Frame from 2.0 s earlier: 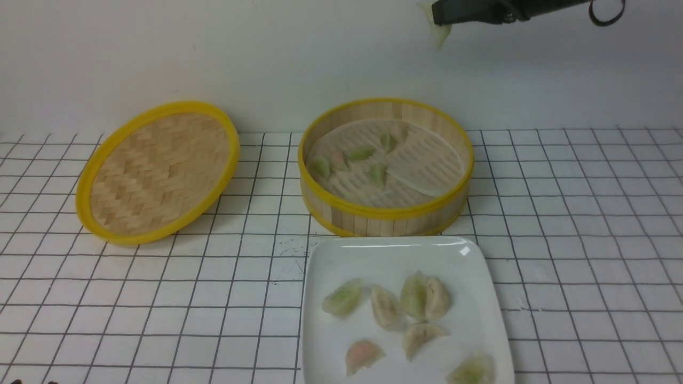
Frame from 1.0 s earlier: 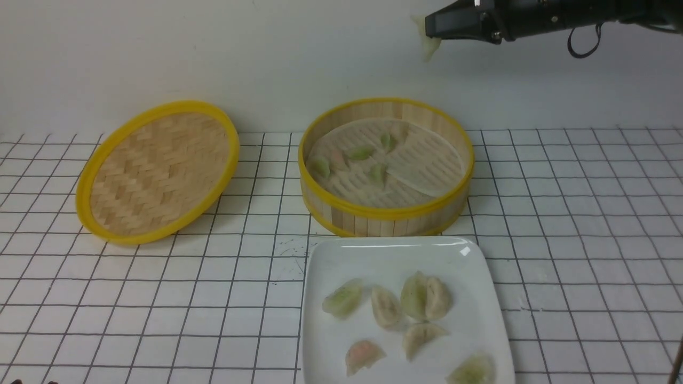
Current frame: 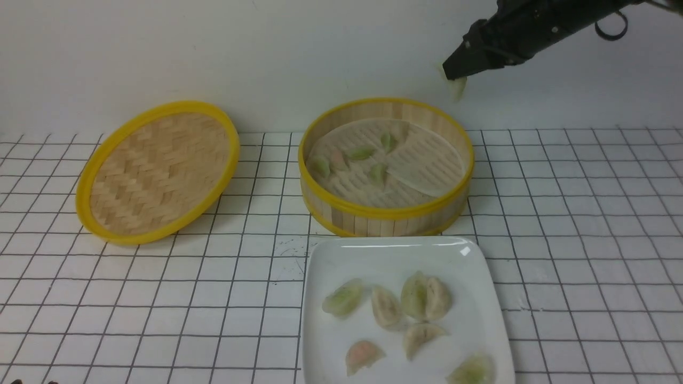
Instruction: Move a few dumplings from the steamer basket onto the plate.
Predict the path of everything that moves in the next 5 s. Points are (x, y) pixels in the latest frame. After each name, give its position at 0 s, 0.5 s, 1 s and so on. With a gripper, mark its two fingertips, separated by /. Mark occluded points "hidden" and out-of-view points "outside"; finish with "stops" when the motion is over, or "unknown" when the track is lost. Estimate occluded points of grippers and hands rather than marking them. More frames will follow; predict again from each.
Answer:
pale green dumpling: (455, 82) (472, 94) (468, 130) (479, 204) (479, 266) (480, 300) (479, 309) (477, 312) (475, 311) (471, 311) (468, 308)
robot's right gripper: (448, 70)/(457, 69) (450, 94)/(460, 95) (460, 116)/(471, 117) (470, 186)/(482, 185) (469, 266)/(479, 262) (472, 281)/(482, 276) (468, 295)/(478, 291) (466, 297)/(476, 292) (466, 300)/(476, 295) (457, 300)/(481, 288) (452, 231)/(480, 214)

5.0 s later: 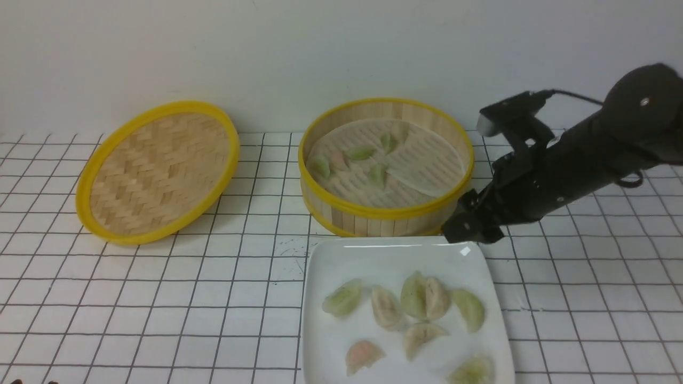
robot's right gripper: (452, 231)/(480, 214) (476, 162)/(509, 139) (471, 124)/(507, 102) (418, 125)/(445, 110) (382, 158)/(406, 148) (374, 162)/(398, 155) (370, 165)/(395, 159) (368, 163)/(393, 155) (368, 174)/(392, 167) (365, 174)/(382, 167) (367, 179)/(381, 173)

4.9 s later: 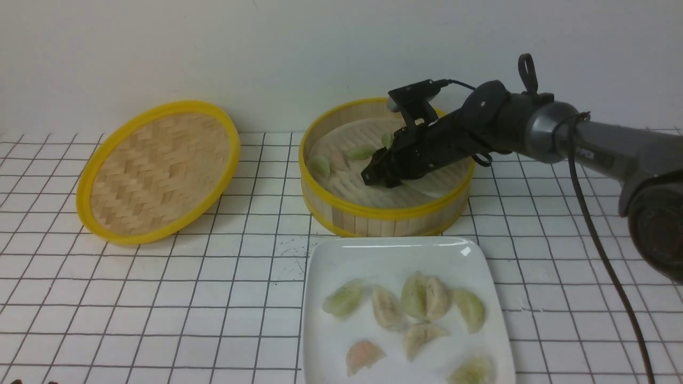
pale green dumpling: (378, 178) (380, 178) (383, 161) (393, 129) (417, 102) (451, 105) (471, 197) (464, 296) (446, 347) (426, 373) (415, 379)
robot's right gripper: (367, 177)/(381, 172) (372, 176)/(378, 174) (366, 151)/(371, 148) (386, 115)/(390, 112) (414, 102)/(417, 99) (446, 86)/(451, 84) (484, 193)/(489, 190) (468, 292)/(472, 290) (449, 339)/(453, 336) (428, 367)/(431, 363) (417, 377)/(420, 373)

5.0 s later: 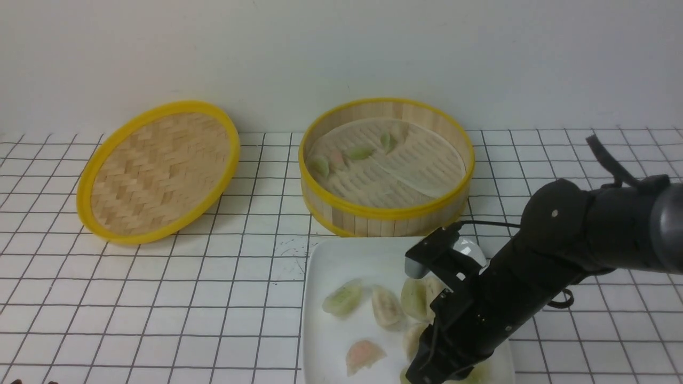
robot's right gripper: (417, 377)/(420, 373) (412, 383)/(424, 366) (404, 326)/(423, 299) (514, 117)/(551, 99) outside outside outside outside outside outside outside

